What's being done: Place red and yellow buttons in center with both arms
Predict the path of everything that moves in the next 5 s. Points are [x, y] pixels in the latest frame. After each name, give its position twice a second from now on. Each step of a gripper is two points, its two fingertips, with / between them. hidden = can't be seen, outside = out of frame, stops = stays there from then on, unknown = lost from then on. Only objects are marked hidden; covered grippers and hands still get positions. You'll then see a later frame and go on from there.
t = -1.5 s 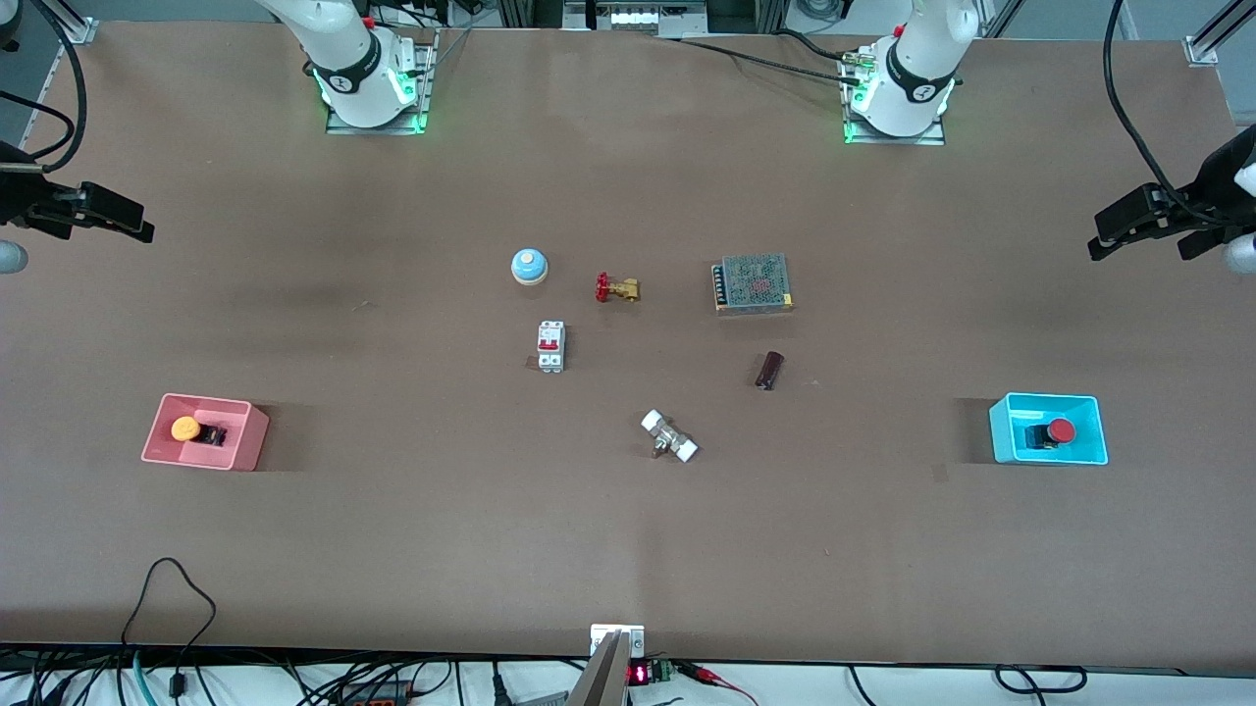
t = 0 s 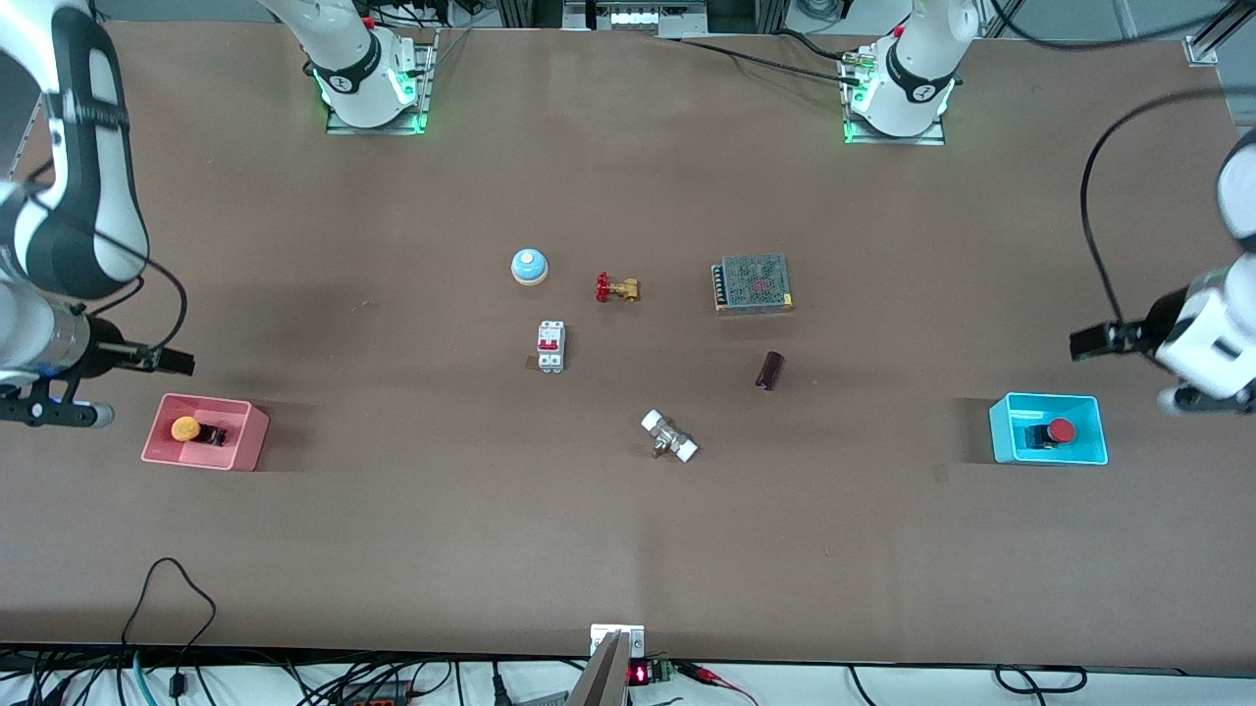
yellow push button: [198, 431] [198, 431] [198, 431] [198, 431] [198, 431] [198, 431] [198, 432] [198, 433] [195, 425] [237, 413] [335, 406]
red push button: [1050, 433] [1050, 433] [1050, 433] [1050, 433] [1053, 435] [1066, 437] [1053, 427] [964, 415] [875, 402] [827, 397] [825, 400]
robot's left gripper: [1075, 355]/[1149, 350] [1067, 411]/[1132, 408] [1036, 429]/[1094, 427] [1038, 429]/[1089, 428] [1049, 431]/[1075, 431] [1067, 441]/[1094, 440] [1066, 421]/[1096, 421] [964, 410]/[991, 407] [865, 396]/[890, 391] [825, 395]/[849, 389] [817, 398]/[845, 392]
robot's right gripper: [122, 362]/[186, 369] [136, 402]/[196, 409] [153, 420]/[209, 427] [160, 426]/[216, 433] [168, 426]/[222, 433] [165, 426]/[215, 433] [173, 428]/[211, 434] [188, 432]/[208, 434] [164, 424]/[186, 427] [225, 425]/[249, 423] [341, 414]/[363, 413]

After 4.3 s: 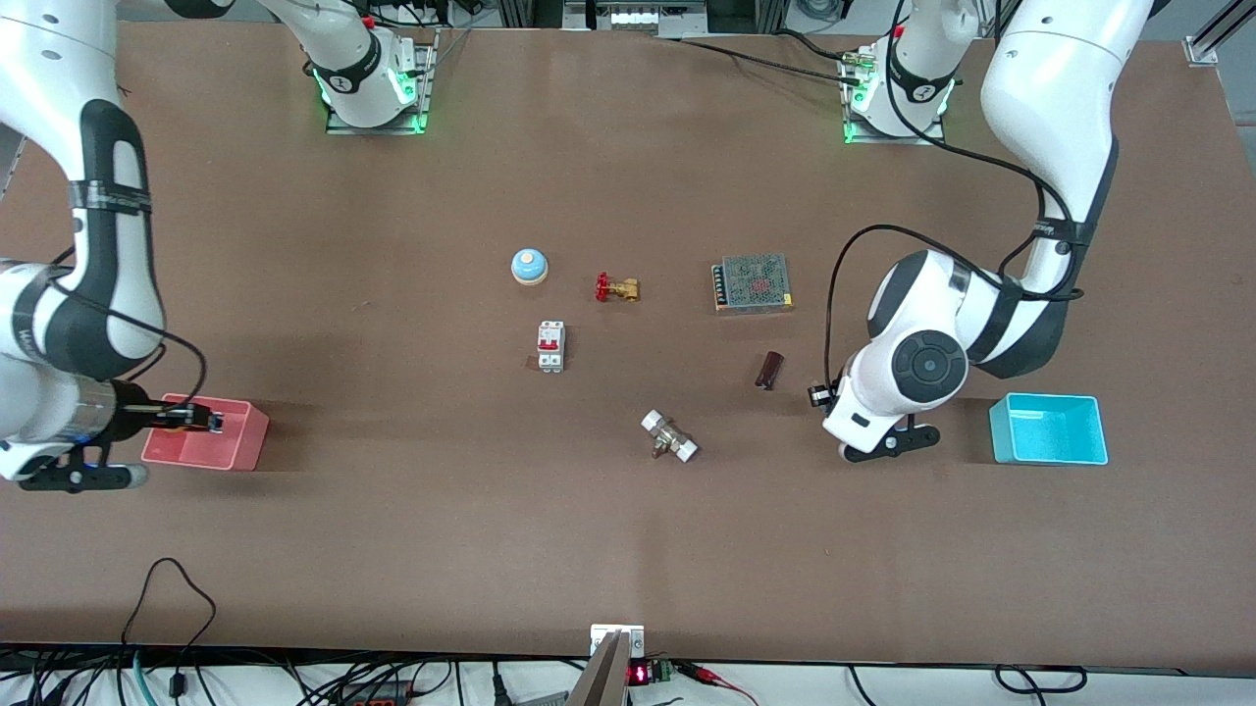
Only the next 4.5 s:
yellow push button: [196, 416] [294, 409] [390, 402] [424, 389] stops
robot's left gripper: [831, 394]/[855, 388] [821, 398]/[844, 393] [818, 404]/[853, 395] [868, 416]/[926, 401] [922, 401]/[986, 386] [966, 377]/[1036, 364] [1052, 318]/[1130, 312] [1097, 255]/[1182, 249] [1103, 248]/[1187, 242] [1094, 231]/[1176, 228]
robot's right gripper: [178, 419]/[202, 420] [305, 420]/[328, 418] [374, 404]/[395, 404] [414, 389]/[434, 390] [413, 388]/[446, 390] [370, 382]/[427, 388] [269, 348]/[334, 355] [153, 334]/[218, 345] [79, 281]/[156, 289] [81, 252]/[158, 257]

